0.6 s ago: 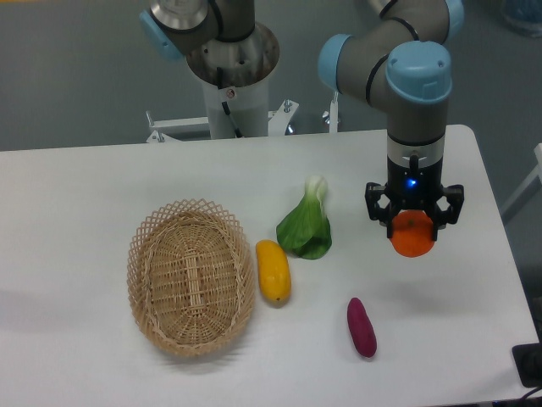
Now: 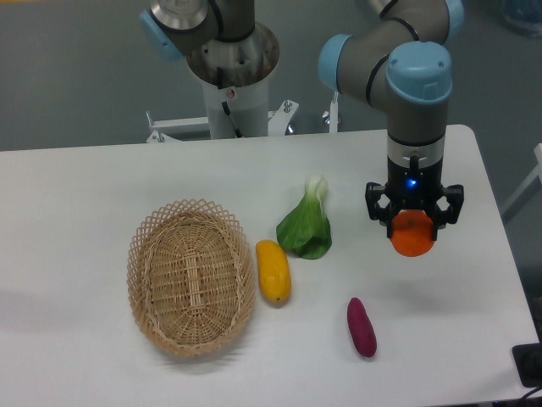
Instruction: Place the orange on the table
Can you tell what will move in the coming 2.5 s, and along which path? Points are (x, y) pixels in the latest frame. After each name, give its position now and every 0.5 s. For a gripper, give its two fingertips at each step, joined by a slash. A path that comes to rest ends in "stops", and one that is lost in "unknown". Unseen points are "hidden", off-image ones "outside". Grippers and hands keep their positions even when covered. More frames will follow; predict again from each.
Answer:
gripper: (430, 237)/(394, 235) (430, 240)/(395, 237) (441, 227)/(411, 219) (428, 237)/(399, 227) (431, 237)/(392, 225) (450, 236)/(405, 223)

